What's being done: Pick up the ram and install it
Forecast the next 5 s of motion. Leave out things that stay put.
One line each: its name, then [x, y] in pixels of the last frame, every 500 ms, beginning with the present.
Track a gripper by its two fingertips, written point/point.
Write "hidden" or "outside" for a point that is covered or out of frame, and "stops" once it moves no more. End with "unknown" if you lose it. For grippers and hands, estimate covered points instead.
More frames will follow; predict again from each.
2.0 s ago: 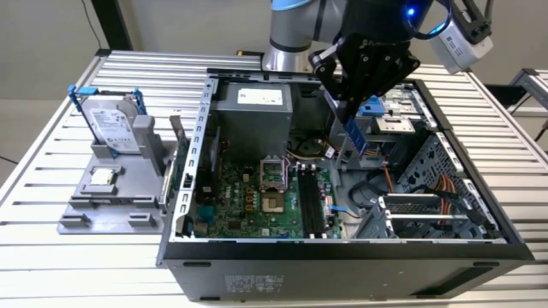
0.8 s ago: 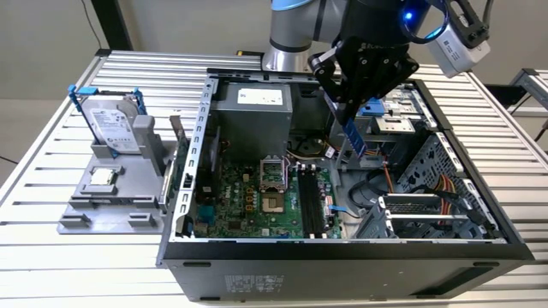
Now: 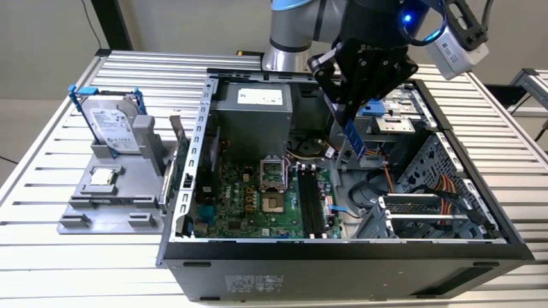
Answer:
blue RAM stick: [343, 121] [343, 121] [342, 121] [342, 122] [342, 123] [342, 124] [341, 125] [341, 127] [341, 129] stops
gripper: [343, 121]/[343, 121] [343, 121]/[343, 121] [343, 122]/[343, 122] [343, 122]/[343, 122] [343, 123]/[343, 123] [342, 124]/[342, 124] [342, 126]/[342, 126] [341, 127]/[341, 127] [341, 129]/[341, 129] stops

